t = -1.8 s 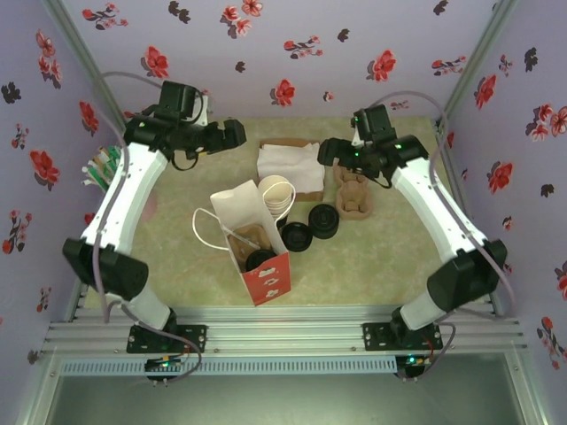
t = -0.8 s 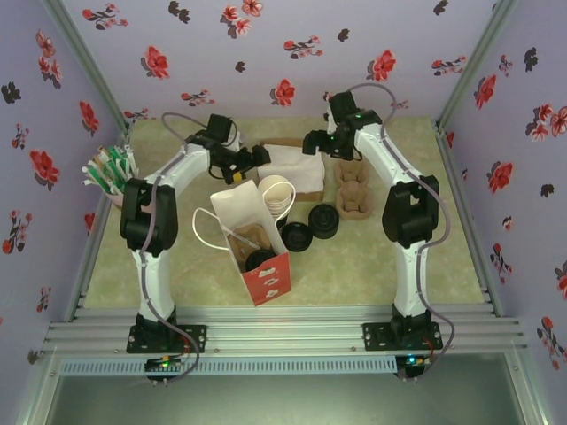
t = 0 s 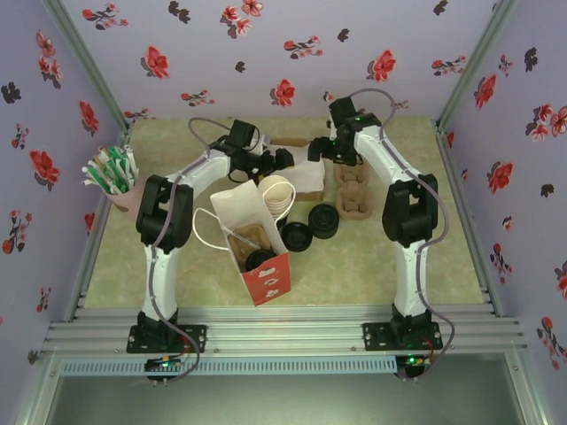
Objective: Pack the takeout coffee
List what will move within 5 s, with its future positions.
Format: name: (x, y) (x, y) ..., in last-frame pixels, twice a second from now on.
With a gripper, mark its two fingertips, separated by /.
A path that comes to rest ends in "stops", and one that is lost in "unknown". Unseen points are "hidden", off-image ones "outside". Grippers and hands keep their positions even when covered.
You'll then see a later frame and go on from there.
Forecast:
robot's left gripper: (273, 179)/(293, 166) (284, 176)/(304, 165) (276, 163)/(298, 151) (226, 160)/(251, 148) (257, 179)/(280, 168) (276, 173)/(298, 162) (275, 176)/(297, 164) (251, 157)/(273, 144) (260, 163)/(281, 152) (279, 163)/(301, 153) (283, 164)/(304, 153)
robot's right gripper: (314, 159)/(338, 162) (319, 163)/(342, 166) (319, 163)/(343, 167) (314, 160)/(336, 164) (315, 162)/(335, 166) (318, 162)/(338, 166) (317, 152)/(334, 154) (315, 159)/(332, 160) (318, 166)/(335, 166) (327, 163)/(346, 163) (317, 160)/(334, 162)

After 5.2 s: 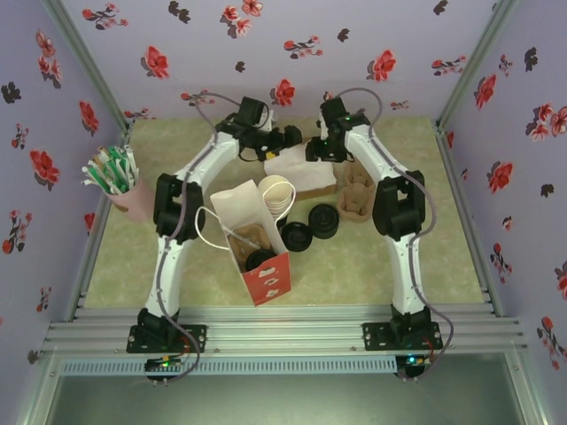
white paper napkin: (299, 166) (299, 166) (299, 166) (299, 166) (300, 166) (301, 164) (304, 159) (313, 138) (307, 124) (282, 159) (281, 188)
robot's left gripper: (278, 153)/(300, 143) (245, 144)/(266, 131) (245, 154)/(265, 141) (245, 151)/(265, 138) (245, 151)/(265, 138) (245, 152)/(265, 138) (243, 150)/(264, 136) (232, 131)/(256, 124) (228, 133)/(258, 141) (251, 157)/(281, 189) (264, 172)/(288, 210)
robot's right gripper: (310, 159)/(326, 160) (294, 163)/(307, 161) (292, 172)/(305, 169) (295, 170)/(303, 169) (297, 167)/(303, 166) (298, 163)/(302, 162) (303, 154)/(303, 154) (316, 130)/(316, 130) (322, 111)/(323, 111) (293, 148)/(293, 148) (274, 177)/(275, 177)

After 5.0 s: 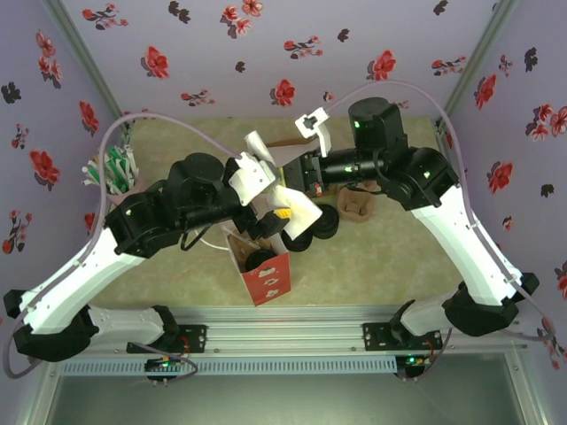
white paper napkin: (281, 188) (270, 193) (257, 196) (244, 199) (241, 206) (246, 212) (248, 220) (248, 229) (250, 237) stops
robot's left gripper: (264, 172)/(288, 209) (267, 185)/(288, 223) (276, 198)/(276, 198) (249, 193)/(249, 193) (234, 199)/(234, 199) (249, 204)/(249, 204) (256, 216)/(256, 216) (249, 222)/(250, 222) (244, 222)/(256, 223) (229, 203)/(267, 209) (151, 210)/(187, 209)
robot's right gripper: (275, 177)/(275, 177) (260, 182)/(260, 182) (261, 177)/(262, 177) (290, 172)/(316, 168) (301, 179)/(333, 177) (306, 179)/(338, 178) (309, 180)/(341, 179) (310, 180)/(341, 180) (310, 181)/(342, 181) (309, 185)/(341, 184) (328, 192)/(361, 191)

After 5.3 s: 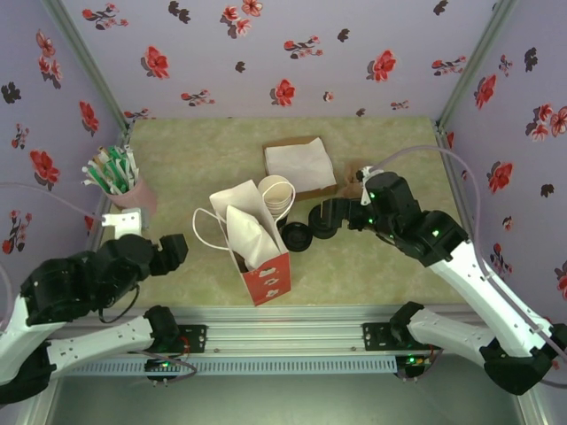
robot's left gripper: (152, 241)/(182, 237) (189, 249)/(208, 244) (212, 227)/(225, 219) (200, 219)/(215, 209) (186, 233)/(210, 219) (160, 239)/(190, 226) (152, 226)/(187, 220) (150, 223)/(182, 218) (158, 209)/(189, 207) (153, 197)/(185, 195) (153, 199)/(184, 195)
robot's right gripper: (328, 206)/(361, 204) (329, 210)/(363, 209) (339, 213)/(373, 212) (342, 212)/(376, 212) (332, 223)/(361, 221) (371, 215)/(407, 219) (401, 214)/(433, 228) (403, 209)/(432, 223) (393, 194)/(423, 205) (390, 192)/(420, 201) (388, 195)/(418, 203)

